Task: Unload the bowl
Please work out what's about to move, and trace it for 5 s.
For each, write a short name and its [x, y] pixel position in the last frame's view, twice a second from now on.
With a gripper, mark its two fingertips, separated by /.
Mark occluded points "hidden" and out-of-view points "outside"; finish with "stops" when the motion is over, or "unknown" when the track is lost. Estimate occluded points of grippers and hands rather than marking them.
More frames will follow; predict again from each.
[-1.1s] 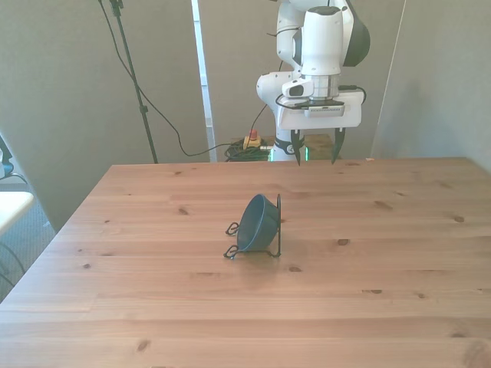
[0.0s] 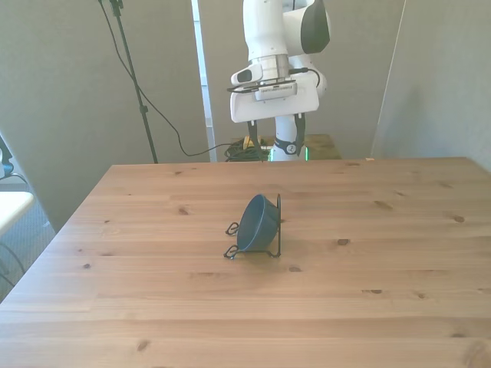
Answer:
blue bowl: [258, 223] [258, 223] [258, 223] [258, 223] [258, 223] [258, 223] [258, 223] [258, 223] [257, 220] [254, 204] [250, 189]
gripper: [264, 160]/[297, 154] [258, 178]/[292, 169] [247, 172]/[283, 164] [245, 186]/[280, 174] [245, 200]/[278, 184] [255, 211]/[286, 190] [254, 213]/[284, 193] [263, 209]/[280, 195] [268, 208]/[274, 203] [273, 198]/[273, 198] [265, 170]/[265, 170]

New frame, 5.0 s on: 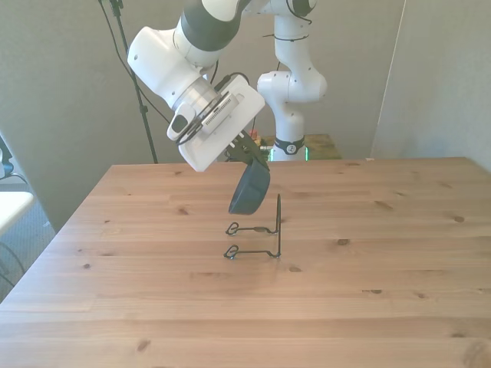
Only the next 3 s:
blue bowl: [250, 189] [258, 163] [274, 174] [285, 193] [291, 199] [289, 206] [288, 207]
gripper: [265, 170]/[265, 170] [272, 134]/[272, 134] [293, 164]/[293, 164] [311, 191]/[311, 191] [311, 196]/[311, 196] [305, 207]/[314, 201] [296, 203]/[318, 196]

